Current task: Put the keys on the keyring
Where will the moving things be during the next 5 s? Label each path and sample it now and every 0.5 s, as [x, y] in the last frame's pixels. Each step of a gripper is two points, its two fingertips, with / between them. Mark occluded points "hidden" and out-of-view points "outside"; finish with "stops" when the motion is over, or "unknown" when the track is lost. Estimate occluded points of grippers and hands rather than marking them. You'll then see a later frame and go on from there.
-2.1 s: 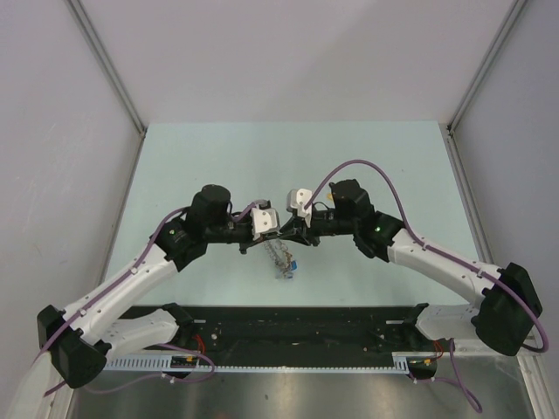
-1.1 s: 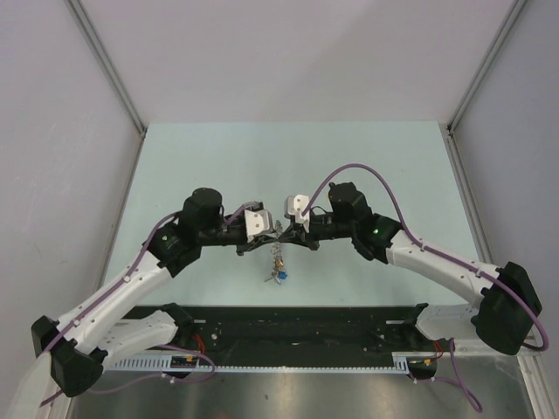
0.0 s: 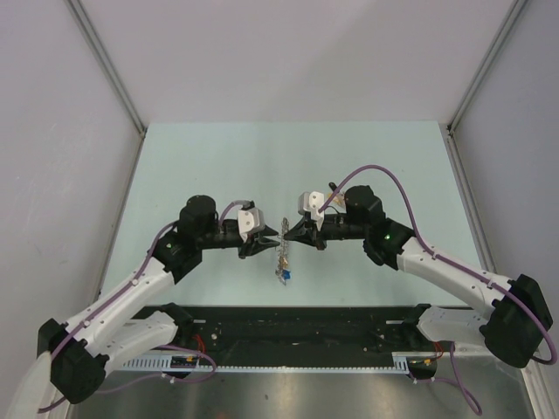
large metal keyring with blue tags: [283, 248] [283, 247] [283, 247] [284, 248] [281, 248] [274, 244] [268, 240] [266, 239] [266, 238] [263, 236] [257, 233]
key with green tag: hidden hidden hidden hidden hidden hidden [366, 209] [359, 220] [344, 237] [339, 247] [338, 246]
robot's left gripper: [278, 234]/[280, 242] [280, 237]/[281, 240] [281, 238]/[281, 240] [282, 240]/[282, 240] [278, 237]/[278, 237] [269, 231]/[269, 231] [265, 227]/[265, 227] [263, 226]/[263, 226] [263, 226]/[263, 226] [259, 222]/[259, 222] [253, 217]/[253, 217]
robot's right gripper: [284, 236]/[284, 236] [284, 236]/[284, 236] [283, 237]/[283, 237] [283, 239]/[283, 239] [292, 224]/[297, 211] [334, 195]/[345, 191] [352, 199]/[364, 197] [362, 208]/[369, 208] [349, 236]/[349, 236] [335, 239]/[343, 237] [336, 248]/[341, 242]

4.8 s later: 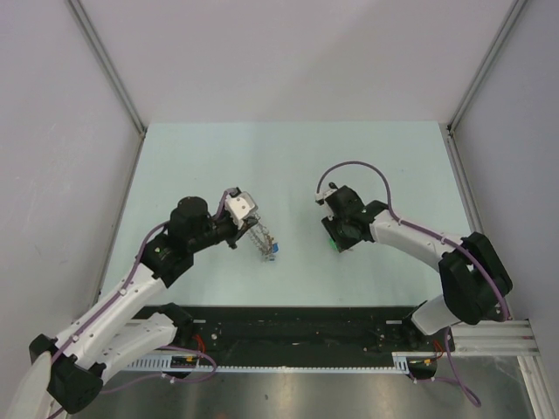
key with green tag: [336, 246] [341, 247] [345, 246] [364, 230] [372, 222] [340, 230] [335, 233] [331, 237] [327, 241] stops
robot's right gripper: [338, 246]/[345, 242] [336, 250]/[340, 244] [336, 251]/[338, 248] [350, 226]/[350, 226] [371, 217]/[371, 217] [342, 228]/[342, 228] [317, 234]/[317, 234] [341, 228]/[345, 237] [339, 220]/[354, 222] [347, 243]/[363, 235] [338, 246]/[353, 238]

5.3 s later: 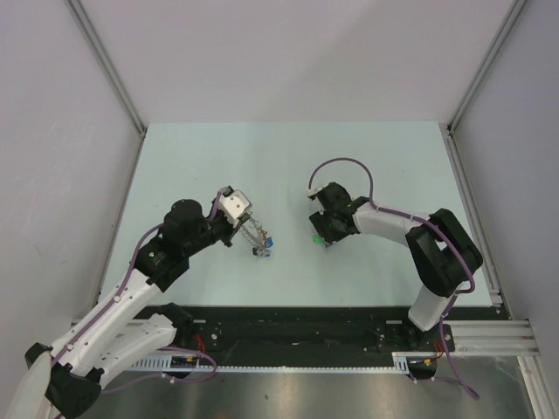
robot's right gripper: [327, 241]/[341, 232] [319, 234]/[331, 227] [329, 226]/[338, 222] [324, 234]/[333, 231] [315, 253]/[324, 249] [326, 240]/[330, 237] [322, 237]/[325, 233] [320, 241]/[323, 237] [322, 240]/[322, 240] [319, 249]/[319, 249] [317, 251]/[317, 251]

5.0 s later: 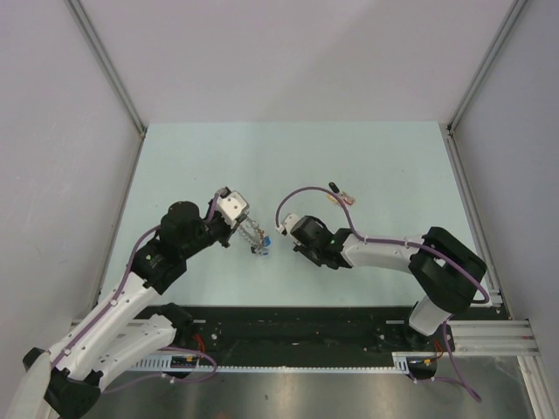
large metal keyring with blue tags: [250, 230] [246, 228] [244, 227] [244, 227] [244, 227] [244, 227] [245, 227] [247, 228] [254, 228] [270, 219] [283, 222]
key with green tag: hidden hidden [314, 246] hidden hidden hidden hidden hidden hidden [307, 197] [303, 202]
robot's left gripper: [245, 215]/[245, 215] [240, 211]/[240, 211] [237, 210]/[237, 210] [236, 209]/[236, 209] [236, 209]/[236, 209] [237, 210]/[237, 210] [237, 210]/[237, 210] [239, 211]/[239, 211] [248, 210]/[248, 210] [267, 202]/[267, 202] [279, 211]/[279, 211]
robot's right gripper: [317, 251]/[317, 251] [319, 249]/[319, 249] [317, 257]/[319, 254] [314, 255]/[320, 246] [318, 261]/[324, 253] [317, 258]/[321, 252] [317, 254]/[319, 251] [322, 246]/[322, 246] [319, 217]/[319, 217] [312, 193]/[312, 193] [308, 200]/[308, 200]

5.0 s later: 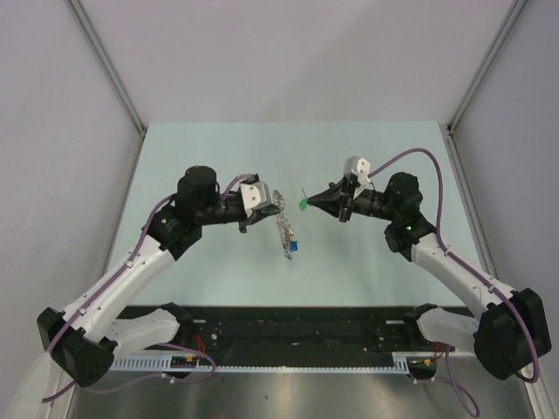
large metal keyring with blue tags: [283, 222] [263, 228] [244, 228] [247, 224] [249, 222] [247, 224] [243, 226] [244, 225] stops
key with green tag: [303, 202] [308, 218] [306, 247] [315, 257] [317, 257] [317, 257] [317, 257] [317, 257] [317, 257] [317, 257] [313, 247]
robot's left gripper: [279, 210]/[279, 210] [255, 208]/[255, 208] [241, 210]/[241, 210] stops
robot's right gripper: [308, 199]/[308, 199] [310, 216]/[310, 216] [304, 236]/[304, 236] [314, 252]/[318, 248] [310, 243]/[314, 239] [312, 249]/[315, 246] stops

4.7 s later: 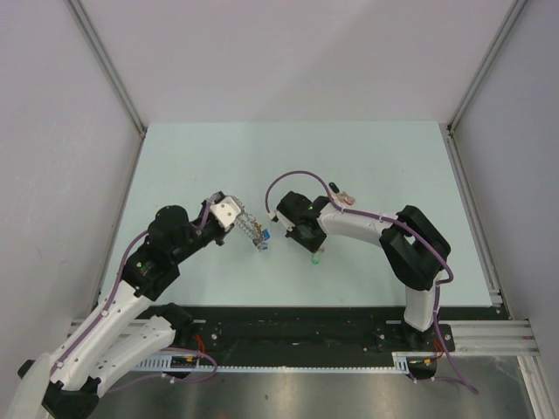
large metal keyring with blue tags: [248, 223] [247, 224] [264, 221] [282, 217] [286, 226] [285, 241] stops
key with green tag: [317, 257] [309, 240] [309, 219] [310, 202] [306, 218] [295, 227] [293, 230] stops
robot's left gripper: [241, 208]/[241, 208] [241, 209]/[241, 209] [255, 200]/[255, 200] [279, 206]/[279, 206] [283, 216]/[283, 216] [284, 224]/[284, 224] stops
robot's right gripper: [315, 247]/[315, 247] [312, 234]/[312, 234] [311, 191]/[311, 191] [313, 197]/[313, 197] [308, 212]/[308, 212] [297, 220]/[297, 220] [294, 226]/[294, 226] stops

